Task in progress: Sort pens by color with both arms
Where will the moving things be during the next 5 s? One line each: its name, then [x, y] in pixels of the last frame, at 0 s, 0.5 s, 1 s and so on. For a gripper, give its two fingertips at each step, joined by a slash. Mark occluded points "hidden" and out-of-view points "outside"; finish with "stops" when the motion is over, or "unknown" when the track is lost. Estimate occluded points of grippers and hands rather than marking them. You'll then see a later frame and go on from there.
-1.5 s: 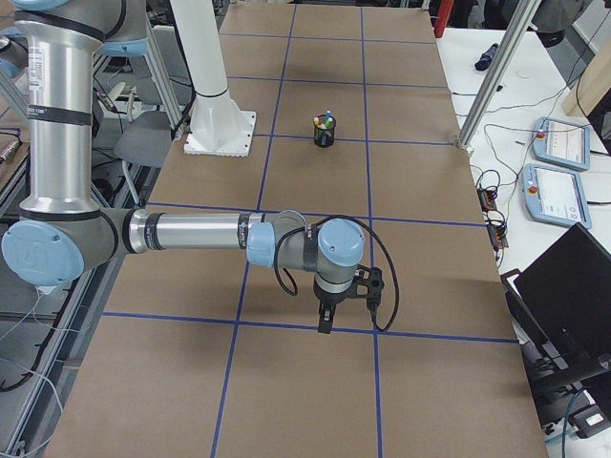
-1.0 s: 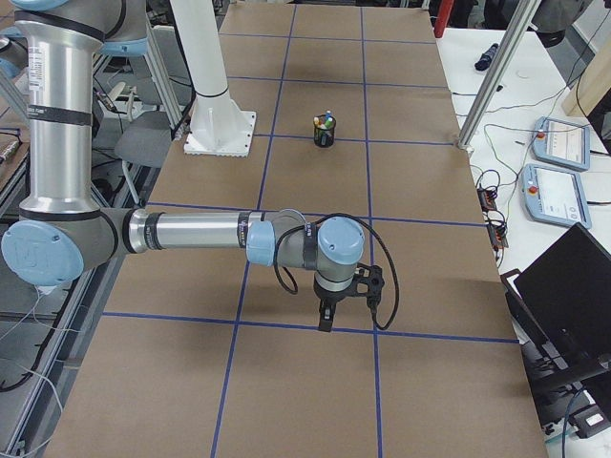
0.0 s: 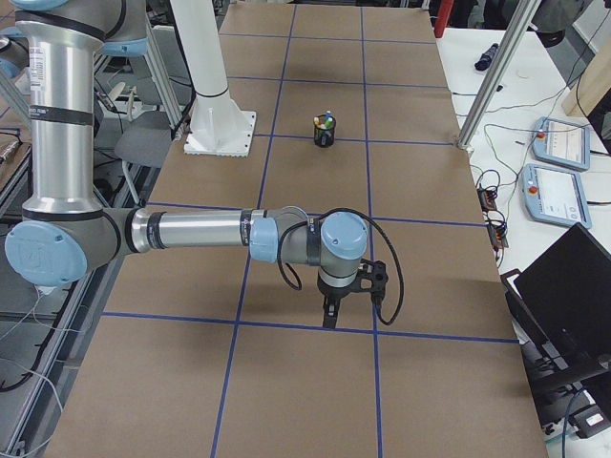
robot's left gripper: outside outside outside outside outside outside [378, 7]/[370, 14] [385, 14]/[374, 22] [385, 18]/[374, 26] stops
robot's right gripper: [332, 287]/[329, 321] [335, 285]/[331, 319] [343, 277]/[341, 310] [346, 271]/[346, 304] [347, 268]/[347, 300] [346, 267]/[347, 299] [346, 264]/[347, 296] [347, 254]/[349, 285] [356, 219]/[365, 246] [361, 168]/[371, 189] [357, 133]/[366, 147]

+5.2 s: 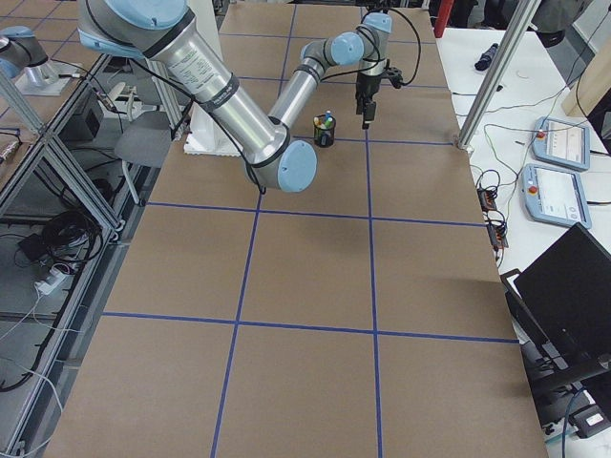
robot's right gripper: [358, 117]/[365, 130] [354, 91]/[357, 99] [342, 93]/[344, 98] [339, 100]/[341, 103] [334, 110]/[336, 111] [332, 114]/[334, 115] stops

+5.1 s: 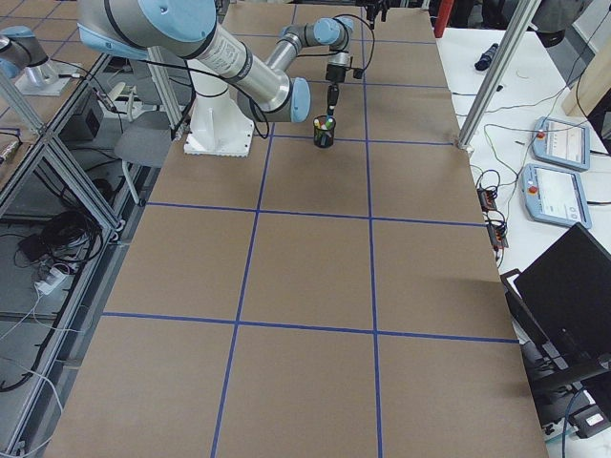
blue marker pen: [326, 128] [326, 128] [326, 128] [326, 128] [327, 116] [330, 104] [363, 106] [397, 108] [419, 112] [414, 124] [410, 135]
robot's right gripper: [329, 114]/[330, 116] [328, 114]/[329, 115] [328, 116]/[328, 117] [327, 117]/[328, 118] [327, 112]/[328, 113] [331, 88]/[331, 89] [353, 60]/[353, 62] [393, 74]/[393, 76] [415, 102]/[416, 105] [412, 121]/[413, 124] [402, 131]/[403, 134]

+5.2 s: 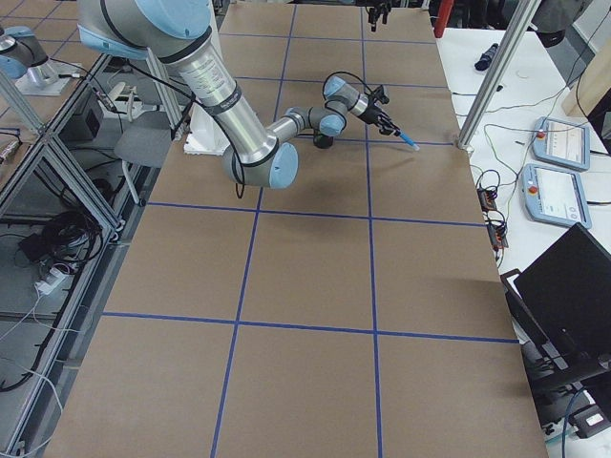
blue marker pen: [408, 140] [408, 143] [406, 146] [404, 150] [402, 153] [402, 154] hidden hidden hidden hidden hidden
robot's left gripper: [382, 25]/[372, 32] [383, 27]/[373, 34] [384, 27]/[374, 34] [385, 27]/[375, 34] [392, 25]/[381, 32] [399, 23]/[388, 32] [393, 34]/[382, 47] [375, 54]/[365, 71] [358, 80]/[350, 98] [343, 97]/[335, 117] [335, 105]/[327, 123]
robot's right gripper: [399, 132]/[399, 134] [397, 135]/[398, 137] [399, 138]/[399, 141] [397, 127]/[398, 136] [403, 108]/[406, 125] [428, 117]/[430, 139] [434, 134]/[435, 157] [428, 147]/[428, 170] [424, 157]/[425, 181] [422, 162]/[423, 186] [422, 164]/[422, 187]

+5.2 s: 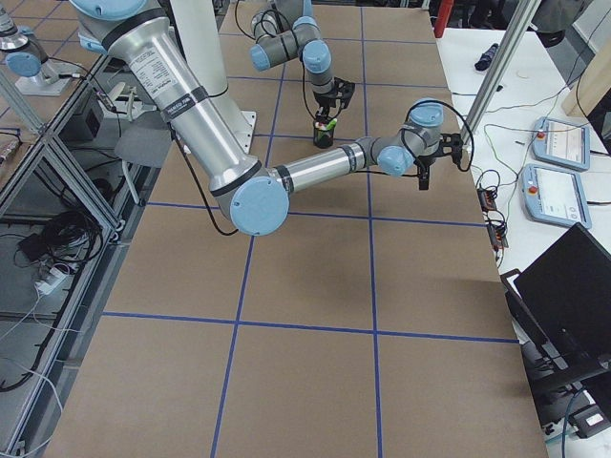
white marker with red cap: [322, 131] [322, 131] [322, 131] [322, 132] [322, 133] [326, 128] [330, 122] [337, 111] [345, 91] [364, 85] [394, 94]
robot's left gripper: [332, 108]/[326, 123] [326, 113]/[319, 127] [324, 117]/[318, 129] [322, 121]/[317, 131] [320, 125]/[317, 129] [320, 125]/[318, 128] [323, 120]/[321, 124] [325, 98]/[323, 102] [331, 77]/[329, 81] [364, 72]/[364, 75] [398, 88]/[399, 91]

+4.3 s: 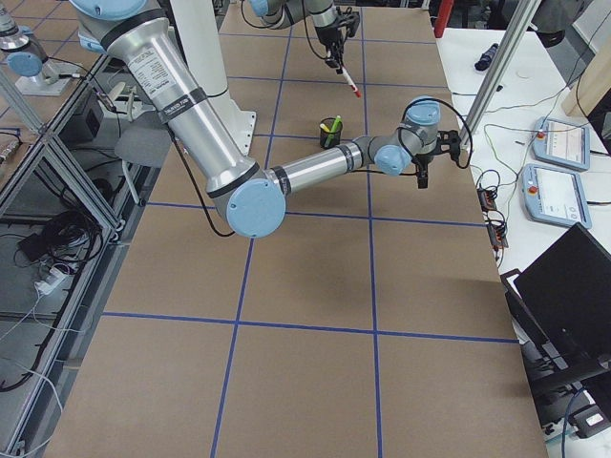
white marker with red cap: [349, 81] [380, 90] [410, 99] [424, 108] [421, 117] [417, 126] [414, 133] [412, 138] [411, 143] stops
robot's left gripper: [346, 70]/[345, 73] [383, 81]/[384, 83] [409, 97]/[410, 99] [414, 109]/[415, 111] [409, 117]/[409, 120] [404, 126]/[405, 129] [404, 128]/[404, 131] [404, 122]/[405, 134] [420, 102]/[420, 117] [421, 86]/[422, 98] [420, 72]/[420, 83]
robot's right gripper: [419, 162]/[421, 186] [417, 161]/[419, 184] [414, 161]/[417, 184] [413, 160]/[416, 183] [413, 159]/[416, 182] [413, 159]/[416, 181] [414, 159]/[417, 181] [413, 159]/[416, 181] [412, 150]/[416, 173] [396, 127]/[398, 148] [373, 114]/[370, 132]

